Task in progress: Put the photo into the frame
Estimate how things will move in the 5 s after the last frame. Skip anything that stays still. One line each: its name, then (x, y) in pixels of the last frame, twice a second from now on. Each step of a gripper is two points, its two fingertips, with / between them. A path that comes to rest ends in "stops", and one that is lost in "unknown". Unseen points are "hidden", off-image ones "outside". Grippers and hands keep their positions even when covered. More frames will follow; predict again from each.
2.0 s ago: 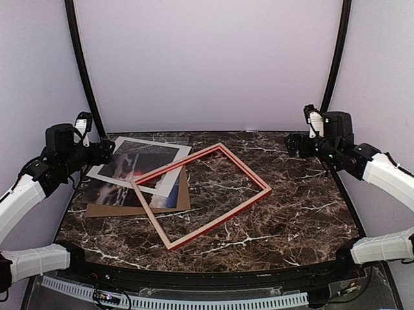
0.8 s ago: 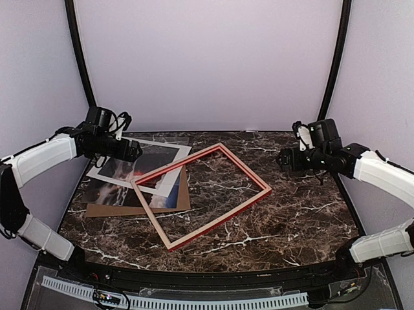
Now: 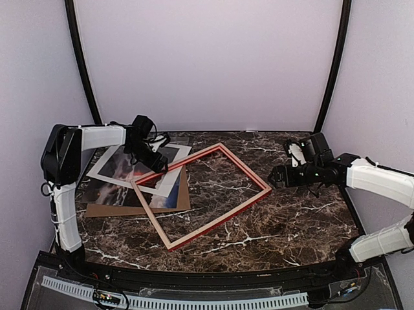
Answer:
red and wood picture frame: (200, 188) (201, 189) (213, 190) (235, 196) (254, 201) (254, 201) (256, 196) stops
robot's left gripper: (153, 162)/(166, 171) (160, 169)/(166, 173) (166, 179)/(169, 180) (189, 198)/(193, 198) (203, 208)/(207, 209) (205, 206)/(211, 206) (201, 195)/(217, 196) (156, 161)/(173, 160) (136, 156)/(151, 152) (144, 171)/(158, 169) (149, 191)/(163, 191)
robot's right gripper: (269, 179)/(291, 176) (267, 181)/(289, 178) (268, 183)/(290, 180) (272, 186)/(295, 183) (286, 192)/(308, 192) (293, 195)/(303, 196) (293, 183)/(298, 183) (285, 164)/(307, 164) (270, 164)/(292, 163) (267, 170)/(288, 168) (261, 174)/(282, 172)

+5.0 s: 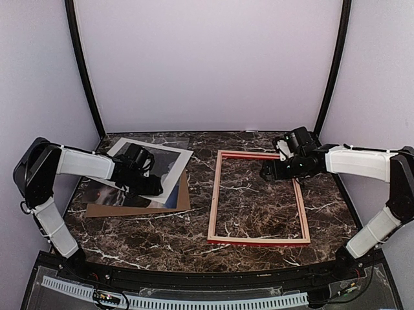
white mat board: (142, 166) (141, 168) (141, 168) (142, 168) (142, 168) (144, 168) (149, 168) stops
sunset photo print: (136, 179) (136, 179) (136, 179) (137, 179) (139, 179) (141, 180) (148, 181) stops
robot's left gripper: (149, 192)/(162, 191) (134, 165)/(150, 163) (108, 148)/(122, 142) (99, 154)/(112, 150) (102, 155)/(114, 151) (108, 156)/(116, 152) (110, 159)/(115, 155) (109, 155)/(116, 150) (110, 155)/(118, 150) (113, 152)/(120, 148) (111, 150)/(119, 146)
robot's right gripper: (260, 174)/(282, 172) (220, 167)/(241, 163) (179, 170)/(198, 170) (176, 172)/(193, 176) (173, 170)/(189, 174) (173, 169)/(187, 175) (184, 168)/(195, 173) (185, 170)/(196, 173) (186, 172)/(197, 174) stops

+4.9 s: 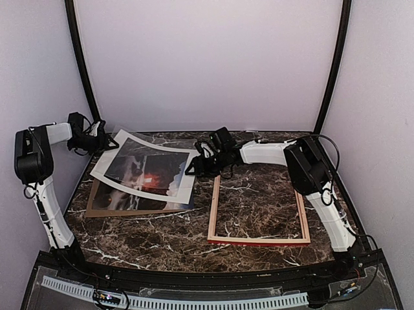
white mat board: (148, 169) (147, 168) (147, 168) (150, 172) (150, 171) (151, 172) (153, 172) stops
robot's left gripper: (112, 151)/(119, 146) (110, 149)/(116, 145) (110, 148)/(113, 146) (108, 159)/(111, 156) (105, 161)/(109, 159) (106, 163)/(111, 161) (106, 164)/(111, 161) (107, 164)/(112, 162) stops
robot's right gripper: (186, 174)/(197, 176) (186, 174)/(196, 176) (185, 174)/(197, 177) (192, 177)/(200, 180) (194, 177)/(201, 180) (195, 177)/(203, 181) (196, 179)/(205, 183) (197, 180)/(205, 183) (197, 178)/(203, 182) (195, 173)/(200, 176) (195, 172)/(200, 176)

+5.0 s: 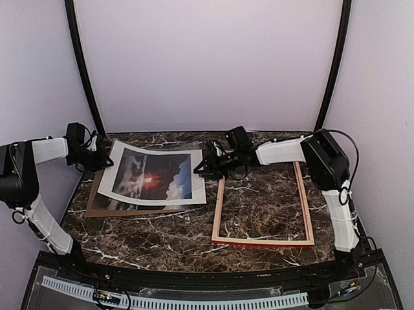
clear plastic sheet: (154, 170) (157, 169) (164, 162) (171, 155) (190, 152) (206, 155) (208, 161) (206, 164) (203, 165) (202, 165) (197, 158)
robot's left gripper: (109, 166)/(113, 164) (111, 165)/(116, 163) (101, 169)/(111, 165) (94, 142)/(111, 138) (125, 118)/(139, 126) (157, 125)/(163, 140) (166, 136)/(168, 143) (164, 145)/(164, 145) stops
robot's right gripper: (195, 172)/(200, 176) (195, 172)/(197, 174) (197, 170)/(198, 171) (201, 144)/(201, 145) (236, 148)/(236, 148) (256, 160)/(256, 159) (258, 162)/(258, 162) (261, 159)/(262, 159) (259, 159)/(259, 159) (258, 158)/(259, 157) (264, 137)/(279, 137)

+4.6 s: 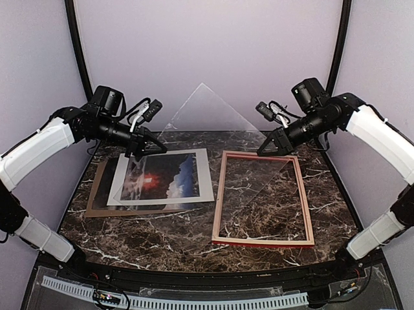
red and wood picture frame: (261, 196) (261, 196) (261, 196) (261, 196) (259, 196) (247, 197) stops
clear plastic sheet: (202, 165) (194, 155) (186, 144) (186, 132) (176, 129) (182, 130) (203, 150) (245, 183) (257, 194) (252, 192) (249, 192)
robot's left gripper: (166, 150)/(166, 150) (164, 146)/(164, 146) (161, 125)/(161, 124) (158, 114)/(158, 113) (149, 110)/(149, 109) (151, 111)/(151, 111) (174, 130)/(174, 129) (222, 156)/(222, 155) (230, 181)/(230, 180) (226, 181)/(226, 181) (223, 180)/(224, 180)
robot's right gripper: (258, 153)/(261, 152) (274, 139)/(291, 142) (294, 174)/(311, 177) (294, 191)/(308, 193) (294, 194)/(302, 195) (281, 194)/(291, 196) (287, 181)/(302, 185) (304, 175)/(320, 181) (306, 172)/(320, 178) (304, 173)/(318, 180) (299, 175)/(314, 181)

